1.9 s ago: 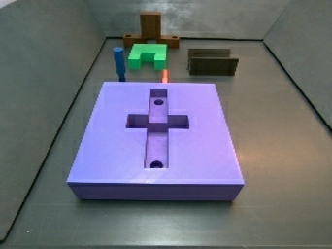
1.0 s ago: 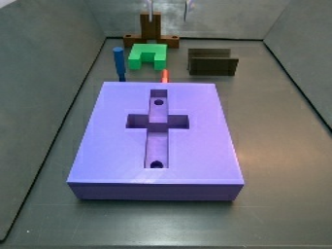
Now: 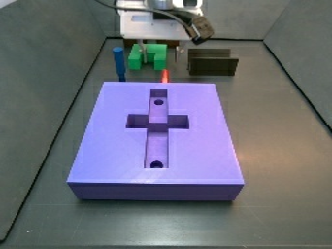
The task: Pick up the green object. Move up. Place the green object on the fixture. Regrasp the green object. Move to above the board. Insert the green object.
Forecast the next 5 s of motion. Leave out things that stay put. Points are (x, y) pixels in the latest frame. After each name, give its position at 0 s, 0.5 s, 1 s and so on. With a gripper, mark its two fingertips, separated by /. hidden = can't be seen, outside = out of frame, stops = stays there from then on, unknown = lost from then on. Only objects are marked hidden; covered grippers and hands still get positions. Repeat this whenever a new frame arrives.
green U-shaped block: (148, 56) (147, 56) (146, 55) (145, 53) (144, 48) (143, 43) (144, 37) (149, 31) (158, 25) (162, 25) (168, 25)
gripper: (175, 61)/(146, 61) (174, 66)/(145, 65) (164, 66)/(152, 66) (163, 66)/(150, 65) (161, 65)/(148, 64) (162, 55)/(148, 54) (162, 47)/(149, 47) (170, 39)/(156, 39) (180, 32)/(165, 31) (183, 30)/(169, 29) (188, 29)/(173, 28)

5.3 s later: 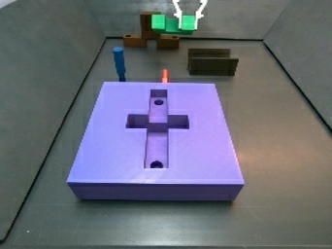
green U-shaped block: (173, 25) (187, 26) (201, 27) (212, 35) (218, 46) (215, 51) (213, 53) stops
gripper: (195, 29)/(180, 28) (206, 26)/(191, 26) (222, 23)/(206, 25) (239, 30)/(222, 33) (244, 45)/(228, 47) (236, 50)/(221, 52) (245, 50)/(216, 53) (255, 36)/(219, 41) (268, 14)/(229, 19) (271, 14)/(232, 15) (269, 13)/(231, 13)

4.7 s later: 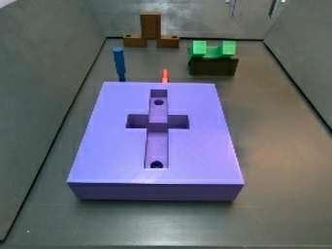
gripper: (270, 14)/(232, 14) (269, 13)/(231, 12) (269, 17)/(231, 15) (264, 21)/(227, 16) (259, 25)/(223, 19) (249, 39)/(214, 41) (245, 53)/(213, 55) (244, 52)/(213, 52) (241, 52)/(209, 51) (241, 54)/(210, 52) (233, 54)/(219, 53)

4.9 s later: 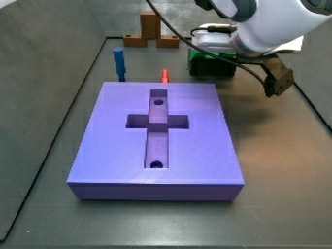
gripper: (236, 54)/(216, 53) (231, 54)/(217, 53) (232, 54)/(218, 53) (232, 53)/(217, 52) (245, 1)/(228, 0) outside outside outside outside outside outside

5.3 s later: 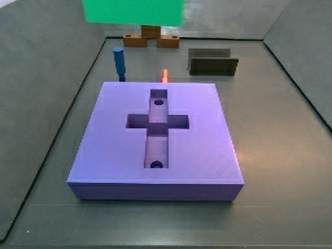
green U-shaped block: (133, 2) (159, 6) (157, 25) (152, 51) (148, 63) (144, 75) (140, 86) (138, 91) (139, 96) (140, 102) (159, 82)
gripper: outside outside (207, 7)/(172, 7) (193, 60)/(165, 55) (187, 78)/(161, 72) (183, 83)/(157, 77) (174, 95)/(151, 89) (171, 100)/(148, 94) (173, 103)/(149, 99) (178, 104)/(151, 103) (197, 79)/(172, 81)

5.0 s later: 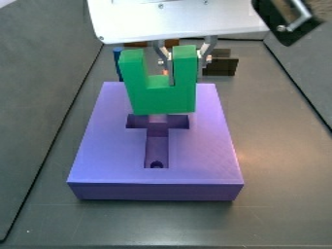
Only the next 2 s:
green U-shaped block: (159, 82) (164, 88) (160, 92) (159, 99) (153, 105)
gripper: (197, 79)/(172, 81) (201, 84)/(175, 86) (197, 88)/(172, 90) (196, 94)/(171, 97) (187, 100)/(163, 102)

